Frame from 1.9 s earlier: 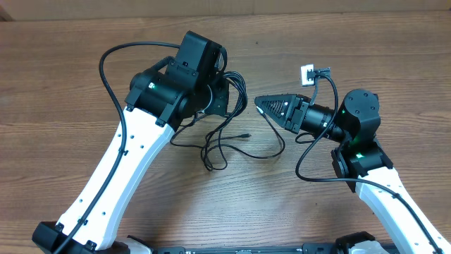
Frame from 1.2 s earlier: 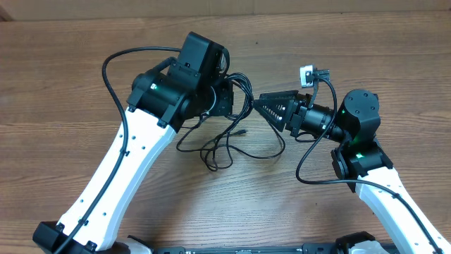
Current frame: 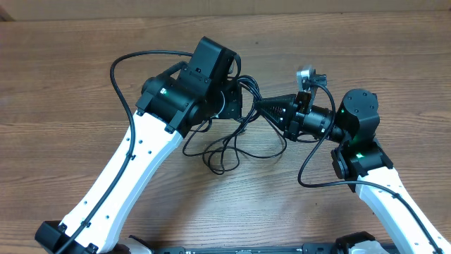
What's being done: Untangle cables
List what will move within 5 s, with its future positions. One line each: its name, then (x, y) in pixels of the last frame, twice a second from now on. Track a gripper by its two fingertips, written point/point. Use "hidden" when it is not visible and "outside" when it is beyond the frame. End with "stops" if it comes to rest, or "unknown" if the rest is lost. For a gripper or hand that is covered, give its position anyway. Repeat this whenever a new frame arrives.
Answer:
robot's left gripper: (231, 102)/(232, 102) (226, 99)/(226, 99) (214, 101)/(214, 101) (208, 101)/(209, 101) (220, 107)/(220, 107) (225, 103)/(225, 103) (225, 104)/(226, 104) (224, 106)/(224, 106) (216, 101)/(216, 101) stops
robot's right gripper: (257, 104)/(257, 104) (256, 106)/(256, 106) (256, 110)/(256, 110) (253, 116)/(259, 107) (254, 110)/(260, 103) (256, 108)/(259, 104) (256, 108)/(259, 104) (257, 106)/(257, 106) (255, 114)/(255, 114) (253, 128)/(253, 128) (255, 138)/(255, 138)

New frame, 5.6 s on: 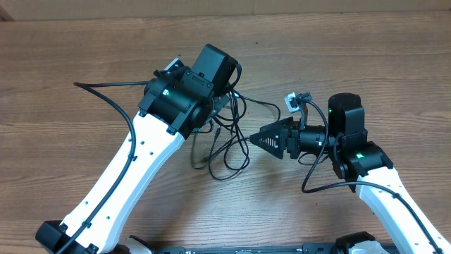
thick black cable with silver plug: (246, 127) (245, 128) (214, 115) (204, 122) (217, 123) (228, 122) stops
thin black USB cable: (219, 142) (215, 141) (183, 126) (176, 149) (193, 160) (201, 160) stops
black cable with white-tipped plug: (228, 131) (226, 131) (187, 118) (187, 131) (208, 130) (220, 123) stops
robot's left gripper: (204, 105)/(204, 105) (196, 101)/(196, 101) (126, 52)/(126, 52) (132, 86)/(132, 86) (157, 108)/(198, 111) (157, 108)/(198, 111) (151, 108)/(191, 102) (156, 108)/(195, 100) stops
robot's right gripper: (252, 139)/(261, 130) (251, 140)/(262, 130) (252, 138)/(264, 130) (252, 138)/(266, 129) (252, 138)/(266, 129) (252, 138)/(267, 129) (254, 128)/(273, 126) (252, 128)/(270, 134) (249, 122)/(267, 126) (240, 121)/(262, 131) (242, 123)/(261, 137)

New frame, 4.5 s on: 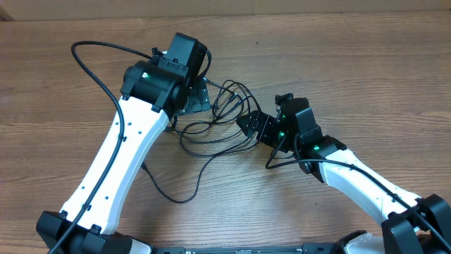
thick black cable with silver plug: (230, 121) (230, 121) (230, 121) (230, 121) (230, 121) (230, 121) (230, 121) (228, 121) (225, 121) (253, 112) (303, 111)
thin black USB cable: (202, 159) (202, 159) (202, 159) (202, 159) (202, 159) (202, 159) (202, 159) (201, 161) (200, 162) (213, 166) (232, 178)
black cable with white-tipped plug: (222, 122) (222, 122) (222, 122) (222, 122) (222, 122) (222, 122) (222, 122) (221, 122) (220, 121) (240, 126) (272, 148)
robot's right gripper: (240, 121)/(262, 131) (242, 123)/(261, 137) (252, 123)/(268, 137) (243, 119)/(260, 128) (244, 120)/(263, 130) (240, 122)/(256, 130) (244, 127)/(250, 131) (251, 131)/(251, 131) (235, 131)/(235, 131) (267, 86)/(267, 86) (329, 55)/(329, 55)

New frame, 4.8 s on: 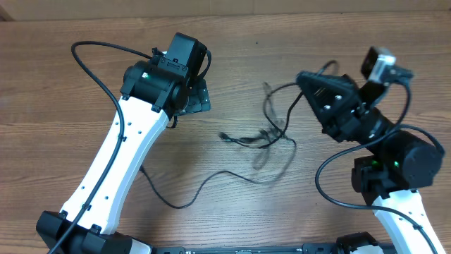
thick black cable with silver plug: (285, 109) (330, 115) (361, 113) (350, 99) (351, 110) (353, 120) (353, 129) (360, 135) (361, 110) (357, 68) (395, 80)
thin black USB cable: (225, 171) (242, 188) (249, 195) stops
black cable with white-tipped plug: (260, 136) (289, 165) (298, 181) (295, 181) (292, 181) (290, 180) (289, 179) stops
robot's right gripper: (303, 73)/(303, 73) (410, 21)/(410, 21) outside outside outside outside outside outside outside outside outside

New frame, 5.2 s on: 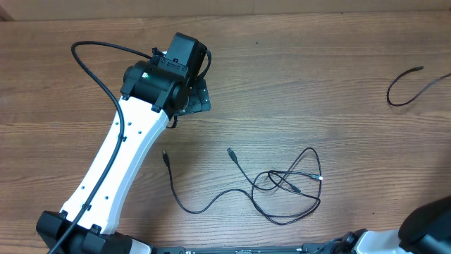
thick black cable with silver plug: (417, 95) (414, 98) (420, 101) stops
thin black USB cable: (248, 195) (248, 195) (248, 195) (248, 195) (248, 195) (248, 195) (248, 195) (248, 195) (245, 182) (243, 170) (233, 154)
black cable with white-tipped plug: (285, 180) (285, 180) (285, 180) (285, 180) (285, 180) (285, 180) (285, 179) (284, 179) (282, 123) (280, 74) (284, 55)
robot's right gripper: outside outside outside (395, 55)/(410, 81) (306, 102)/(330, 123) (285, 131)/(315, 143) (276, 152)/(308, 162) (285, 167)/(286, 167) (279, 117)/(279, 118) (293, 18)/(293, 18) outside

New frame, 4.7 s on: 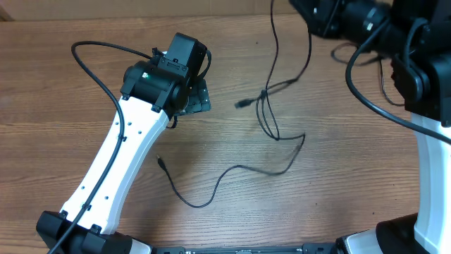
thin black USB cable: (242, 165) (227, 147) (213, 128) (227, 121) (243, 130) (246, 140) (240, 125) (244, 126) stops
black cable with white-tipped plug: (279, 60) (287, 52) (295, 44) (286, 27) (293, 25) (311, 34) (306, 27) (310, 28) (307, 28) stops
robot's left gripper: (156, 108)/(196, 100) (156, 108)/(196, 100) (156, 108)/(196, 100) (156, 108)/(196, 100) (156, 108)/(196, 100) (156, 108)/(196, 100) (160, 98)/(199, 90) (202, 100)/(239, 91) (256, 104)/(291, 99) (263, 91)/(294, 84) (262, 73)/(293, 62)

